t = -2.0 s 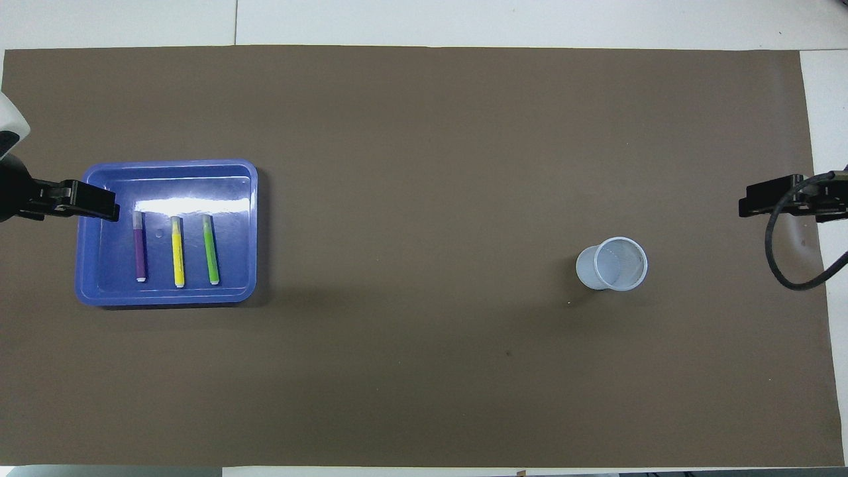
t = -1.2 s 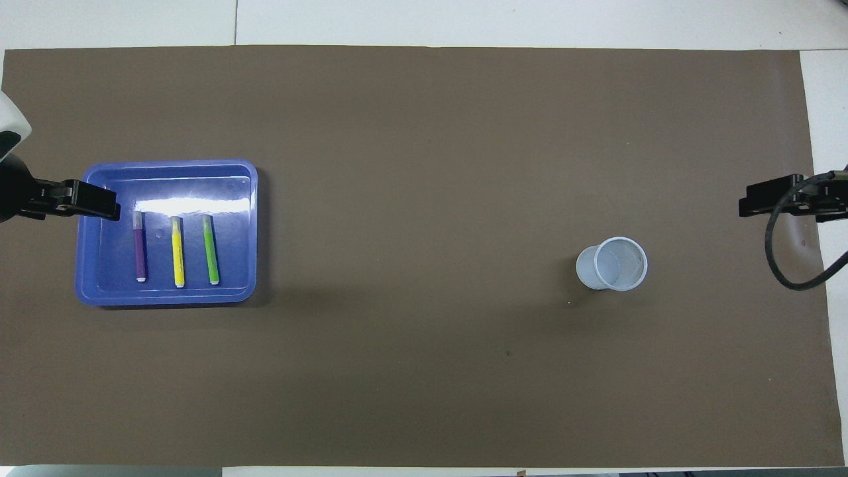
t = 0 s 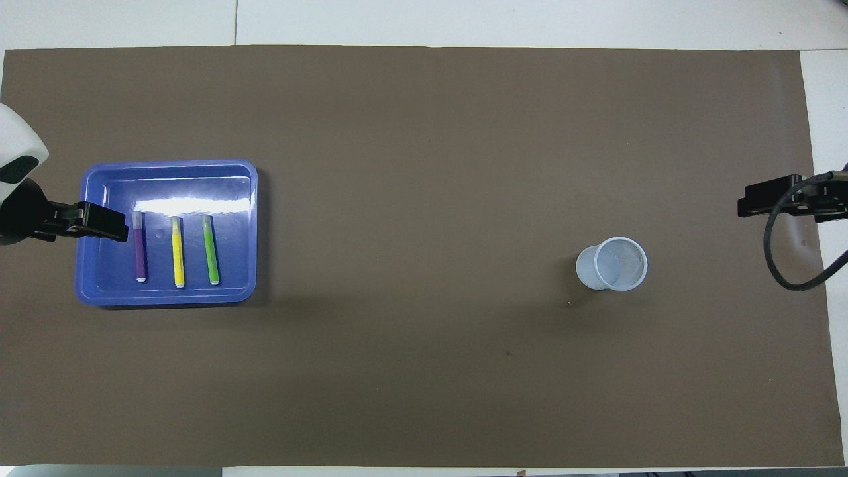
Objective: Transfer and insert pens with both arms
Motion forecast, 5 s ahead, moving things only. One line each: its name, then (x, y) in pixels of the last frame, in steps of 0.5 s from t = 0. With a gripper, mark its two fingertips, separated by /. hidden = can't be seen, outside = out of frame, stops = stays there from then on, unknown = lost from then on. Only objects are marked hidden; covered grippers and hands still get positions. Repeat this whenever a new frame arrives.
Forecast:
purple pen: (139, 246) (139, 246) (139, 246) (139, 246) (139, 246) (139, 246) (139, 246) (144, 244) (151, 242) (188, 250) (225, 258)
robot's left gripper: (120, 233)/(52, 233) (124, 245)/(64, 246) (138, 251)/(87, 252) (147, 251)/(100, 251) (160, 250)/(118, 250) (158, 248)/(122, 248) (151, 245)/(129, 244) (148, 242)/(140, 242) (149, 234)/(141, 234) (167, 229)/(158, 233) (223, 245)/(216, 254)
robot's right gripper: (821, 214)/(748, 209) (820, 214)/(747, 209) (820, 214)/(747, 209) (820, 214)/(747, 209) (821, 213)/(747, 208) (821, 210)/(748, 205) (820, 210)/(747, 205) (815, 211)/(741, 207) (801, 209)/(726, 208) (728, 230)/(661, 233) (637, 251)/(588, 231)

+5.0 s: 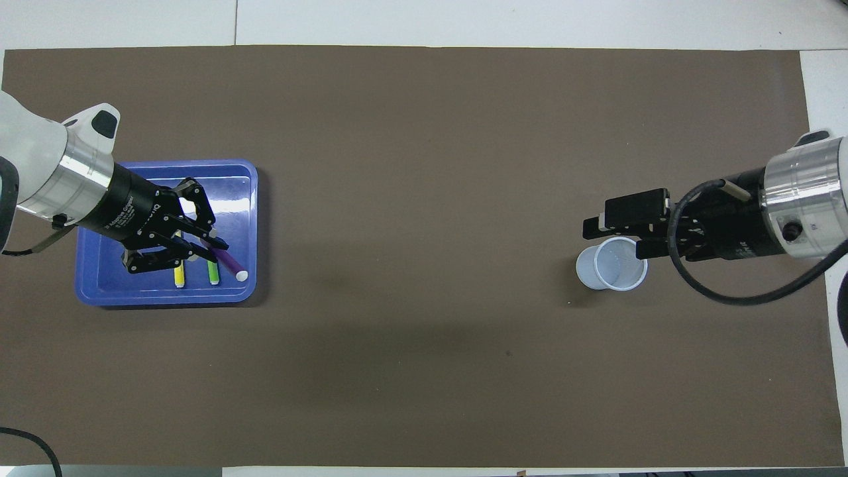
purple pen: (223, 258) (271, 256) (365, 262) (383, 270) (387, 272) (387, 271) (387, 270) (387, 270) (387, 269) (386, 267) (406, 264)
robot's left gripper: (220, 245)/(212, 254) (293, 249)/(288, 260) (360, 255)/(359, 267) (374, 264)/(373, 276) (377, 265)/(376, 278) (378, 263)/(376, 275) (378, 263)/(377, 275) (378, 263)/(377, 275) (379, 262)/(378, 275) (378, 253)/(376, 283) (370, 231)/(364, 300)
robot's right gripper: (641, 249)/(591, 232) (553, 264)/(513, 225) (458, 291)/(412, 255) (432, 286)/(388, 254) (429, 277)/(397, 257) (426, 278)/(395, 260) (408, 278)/(396, 271) (407, 277)/(397, 272) (407, 276)/(398, 271) (410, 273)/(401, 268) (458, 269)/(448, 266)

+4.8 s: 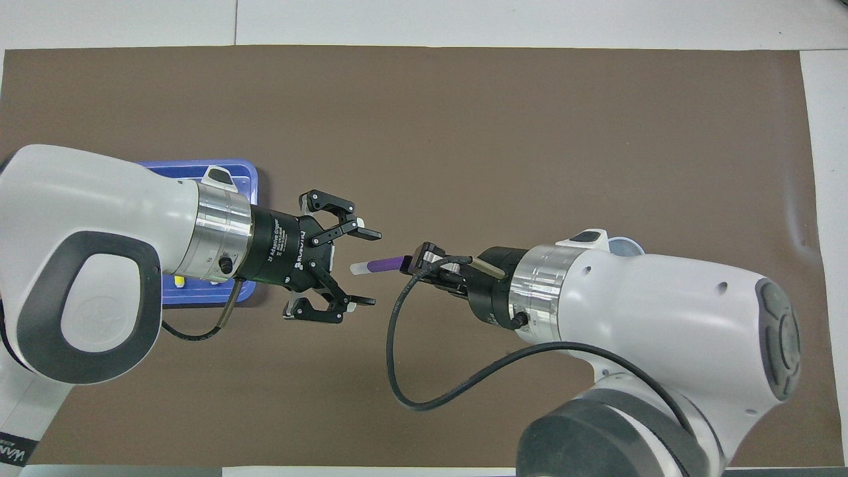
purple pen: (383, 265) (456, 261) (615, 233) (646, 240) (646, 255) (625, 259) (610, 260) (610, 260) hidden hidden hidden
robot's left gripper: (371, 232)/(365, 301) (369, 230)/(363, 300) (367, 225)/(362, 294) (355, 237)/(331, 300) (262, 249)/(217, 285) (200, 251)/(150, 258) (193, 244)/(147, 241) (195, 251)/(150, 245) (193, 249)/(157, 246) (178, 243)/(170, 242) (175, 242)/(167, 242)
robot's right gripper: (428, 271)/(418, 267) (537, 252)/(526, 254) (647, 230)/(635, 234) (670, 240)/(659, 243) (667, 256)/(656, 258) (680, 255)/(644, 262) (674, 250)/(618, 257) (612, 260)/(566, 243) (524, 251)/(485, 209) (486, 250)/(450, 203) (487, 250)/(450, 203)

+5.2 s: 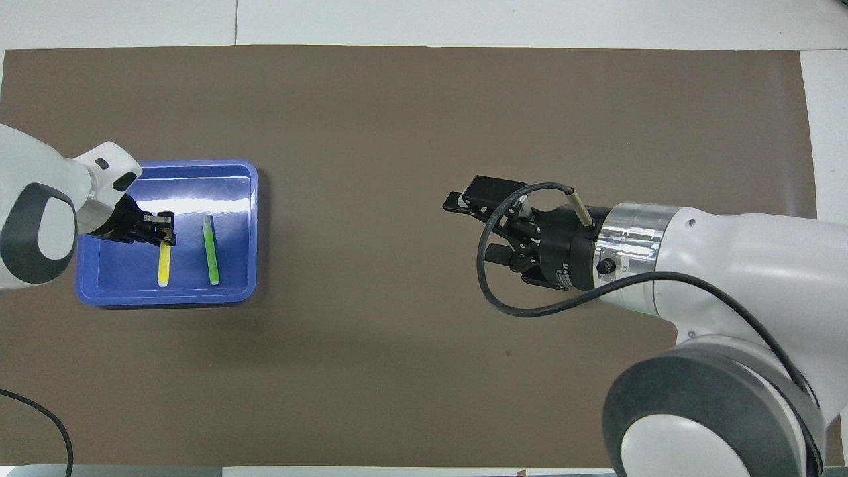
yellow pen: (164, 250) (199, 243) (267, 241) (332, 253) (343, 260) (352, 265) (357, 266) (373, 271) (437, 267) (596, 250) (653, 250)
robot's left gripper: (171, 238)/(162, 239) (219, 223)/(212, 231) (290, 235)/(286, 247) (345, 253)/(343, 265) (345, 260)/(344, 271) (345, 258)/(344, 269) (346, 257)/(345, 269) (347, 241)/(344, 274) (295, 201)/(285, 268) (223, 214)/(192, 267) (204, 229)/(157, 250)
robot's right gripper: (487, 250)/(450, 203) (484, 253)/(447, 206) (443, 259)/(404, 216) (403, 270)/(359, 232) (396, 275)/(355, 244) (381, 266)/(362, 252) (375, 262)/(366, 255) (381, 266)/(372, 259) (531, 260)/(519, 260) (677, 232)/(666, 237) (662, 243)/(652, 248)

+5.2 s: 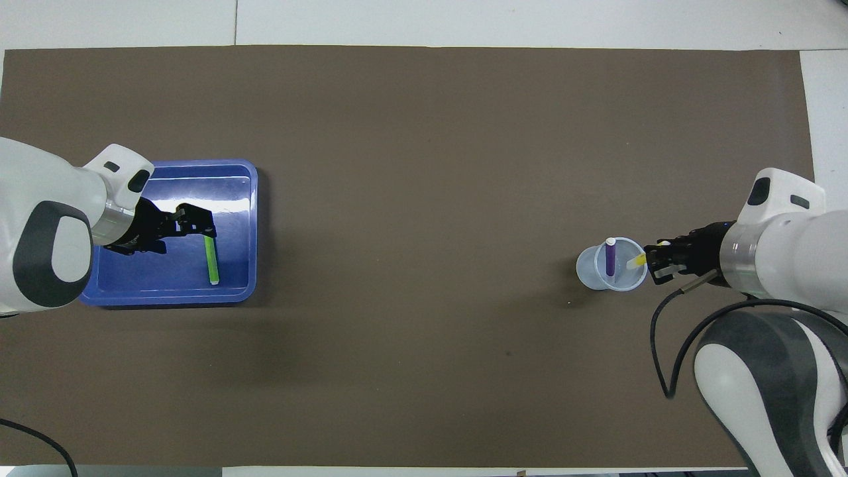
yellow pen: (645, 257) (608, 259) (608, 259) hidden hidden hidden (607, 261) stops
green pen: (211, 249) (211, 249) (211, 249) (208, 249) (216, 245) (251, 242) (311, 254) (346, 262) (355, 262) stops
robot's left gripper: (215, 232)/(169, 243) (232, 238)/(191, 243) (228, 240)/(203, 243) (217, 240)/(209, 241) (208, 235)/(199, 237) (244, 223)/(238, 232) (310, 247)/(307, 259) (345, 254)/(344, 266) stops
robot's right gripper: (658, 248)/(648, 253) (666, 241)/(629, 261) (661, 239)/(608, 257) (553, 258)/(512, 221) (476, 265)/(441, 214) (457, 278)/(419, 231) (422, 277)/(381, 233) (415, 278)/(374, 236) (389, 275)/(360, 250) (383, 269)/(365, 254) (379, 265)/(371, 259)

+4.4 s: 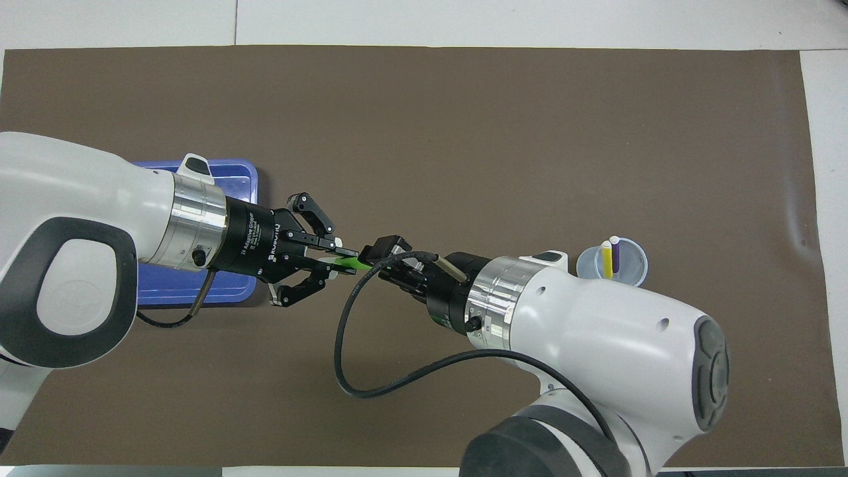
green pen: (358, 264) (359, 264) (360, 265) (515, 267) (640, 250) (632, 253) (616, 272) stops
robot's left gripper: (351, 255)/(349, 267) (349, 253)/(347, 265) (350, 241)/(344, 277) (342, 220)/(330, 288) (336, 218)/(324, 286) (320, 209)/(310, 277) (294, 210)/(266, 268) (201, 219)/(145, 250) (113, 256)/(40, 250) (109, 253)/(36, 244) (110, 244)/(36, 239)
robot's right gripper: (383, 269)/(365, 254) (379, 265)/(371, 259) (389, 268)/(381, 262) (559, 259)/(548, 259) (675, 238)/(666, 245) (653, 244)/(645, 252) (657, 244)/(641, 262) (687, 217)/(644, 264) (765, 218)/(706, 247) (797, 222)/(727, 237) (817, 208)/(743, 214)

